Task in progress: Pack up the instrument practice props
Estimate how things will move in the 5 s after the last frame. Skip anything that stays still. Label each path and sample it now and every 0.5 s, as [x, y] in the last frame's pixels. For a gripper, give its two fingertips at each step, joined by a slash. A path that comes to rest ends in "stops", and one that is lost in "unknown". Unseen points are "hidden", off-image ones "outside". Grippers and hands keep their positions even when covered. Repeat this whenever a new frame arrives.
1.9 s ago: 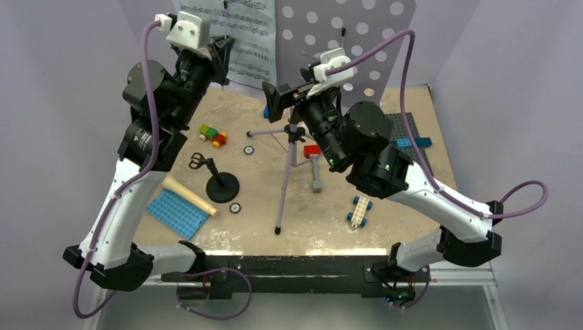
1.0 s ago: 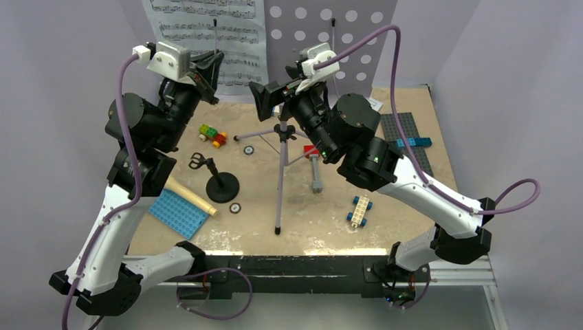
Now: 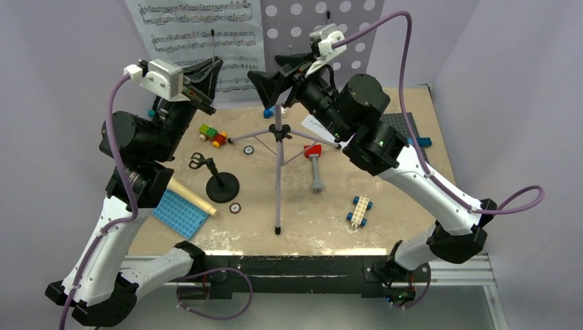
white sheet of music: [201, 46] [202, 47] [200, 48] [245, 48] [299, 53] [346, 72] [347, 100] [341, 128] [336, 153] [358, 106] [351, 103]
robot's left gripper: [219, 58]/[219, 58] [220, 58]/[220, 58] [220, 59]/[220, 59] [219, 60]/[220, 60] [219, 58]/[219, 58] [209, 50]/[229, 58] [180, 56]/[219, 71] [161, 99]/[194, 112] [181, 120]/[207, 129] [205, 140]/[225, 146] [223, 163]/[241, 164]
robot's right gripper: [250, 70]/[276, 55] [242, 72]/[262, 57] [244, 64]/[248, 61] [263, 64]/[263, 64] [325, 80]/[325, 80] [346, 116]/[346, 116] [337, 172]/[337, 172] [327, 201]/[327, 201] [356, 168]/[356, 168] [368, 102]/[368, 102] [357, 67]/[357, 67]

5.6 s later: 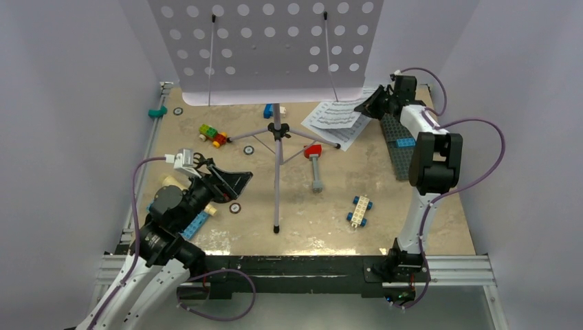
robot's left gripper: [234, 174]/[251, 172] [236, 179]/[252, 176] [232, 183]/[250, 179] [234, 168]/[252, 172] [257, 125]/[280, 142] [263, 99]/[287, 110] [265, 88]/[285, 95] [276, 87]/[282, 88] [279, 87]/[284, 90] [288, 96]/[292, 99] [290, 103]/[294, 107]
robot's right gripper: [356, 110]/[356, 110] [354, 114]/[362, 123] [368, 95]/[384, 107] [328, 172]/[346, 172] [329, 184]/[345, 180] [328, 190]/[344, 185] [326, 191]/[342, 186] [326, 186]/[342, 182] [326, 184]/[342, 178] [320, 180]/[334, 173] [311, 172]/[324, 169]

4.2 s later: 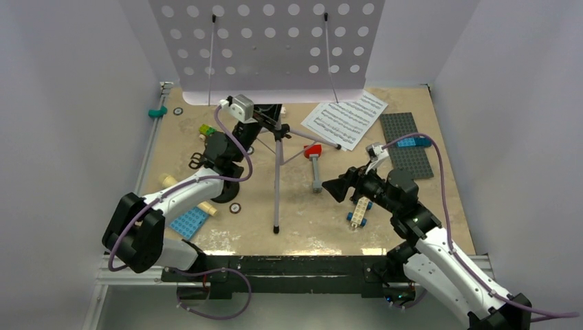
lilac perforated tripod music stand: [271, 62] [273, 68] [276, 74] [278, 78] [280, 79] [281, 79] [281, 79] [281, 79] [279, 79] [282, 77] [285, 76]
robot's left gripper: [280, 89]/[285, 92] [290, 98]/[294, 102] [287, 106]/[291, 111] [286, 108]/[290, 112] [286, 108]/[290, 113] [286, 108]/[290, 112] [285, 108]/[289, 112] [287, 109]/[291, 113] [285, 109]/[289, 113] [289, 109]/[292, 113] [290, 107]/[294, 111]
robot's right gripper: [323, 183]/[339, 176] [319, 177]/[334, 170] [301, 163]/[311, 165] [289, 150]/[292, 155] [286, 153]/[288, 157] [284, 155]/[285, 159] [284, 156]/[288, 155] [284, 155]/[290, 155] [285, 155]/[287, 156] [290, 154]/[294, 151] [290, 152]/[294, 146]

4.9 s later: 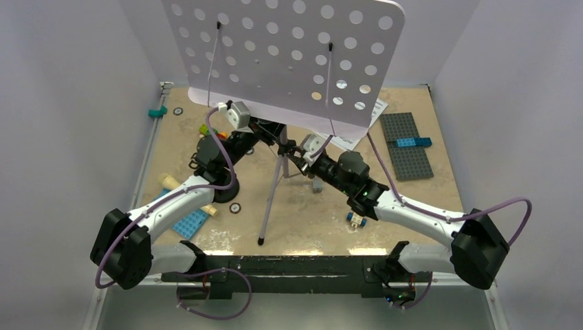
robot's right gripper: [290, 152]/[294, 146] [289, 151]/[292, 147] [291, 153]/[299, 143] [293, 187]/[307, 173] [290, 186]/[297, 182] [289, 167]/[293, 174] [287, 153]/[288, 160] [288, 152]/[289, 157] [285, 154]/[287, 154] [292, 153]/[294, 150] [294, 151]/[295, 149]

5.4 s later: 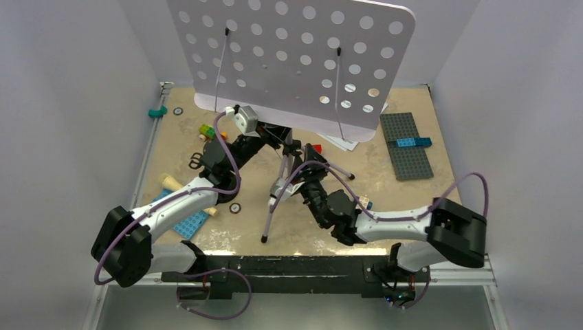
lilac perforated tripod music stand: [292, 79] [291, 81] [288, 83] [286, 87] [287, 89] [285, 89] [288, 89] [284, 91] [274, 96] [258, 103] [240, 105]
robot's left gripper: [294, 109]/[298, 113] [294, 110]/[298, 114] [290, 114]/[294, 118] [294, 121]/[299, 125] [293, 122]/[297, 126] [292, 122]/[296, 126] [293, 123]/[297, 127] [292, 125]/[297, 129] [288, 129]/[293, 132] [280, 137]/[285, 140] [270, 139]/[276, 141]
robot's right gripper: [297, 154]/[306, 144] [302, 190]/[321, 169] [300, 198]/[317, 187] [291, 164]/[301, 166] [289, 159]/[294, 161] [290, 157]/[291, 157] [295, 162]/[306, 153] [312, 178]/[322, 170] [297, 189]/[306, 179] [275, 184]/[284, 174] [264, 179]/[273, 170]

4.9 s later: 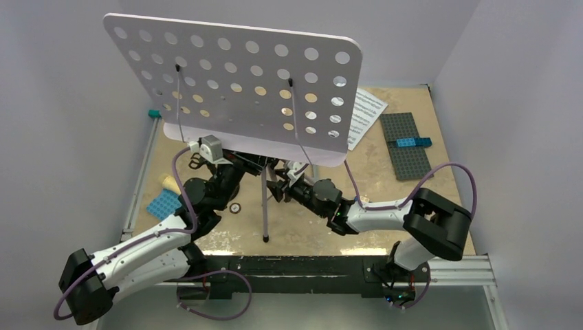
lilac perforated tripod music stand: [240, 105] [249, 101] [258, 93] [265, 76] [307, 77] [302, 86] [295, 91] [289, 91] [285, 90] [294, 86] [289, 97]
robot's left gripper: [270, 139]/[276, 141] [269, 138]/[275, 141] [277, 131]/[283, 135] [289, 125]/[294, 128] [307, 128]/[311, 130] [303, 140]/[308, 142] [301, 141]/[307, 143] [294, 137]/[300, 139] [295, 137]/[302, 139] [300, 137]/[307, 140] [297, 145]/[304, 148]
robot's right gripper: [264, 179]/[273, 169] [266, 174]/[270, 170] [274, 175]/[278, 172] [289, 181]/[293, 178] [294, 192]/[297, 189] [298, 210]/[301, 207] [298, 210]/[301, 208] [298, 207]/[301, 204] [298, 208]/[300, 205] [297, 210]/[300, 207] [299, 217]/[301, 215]

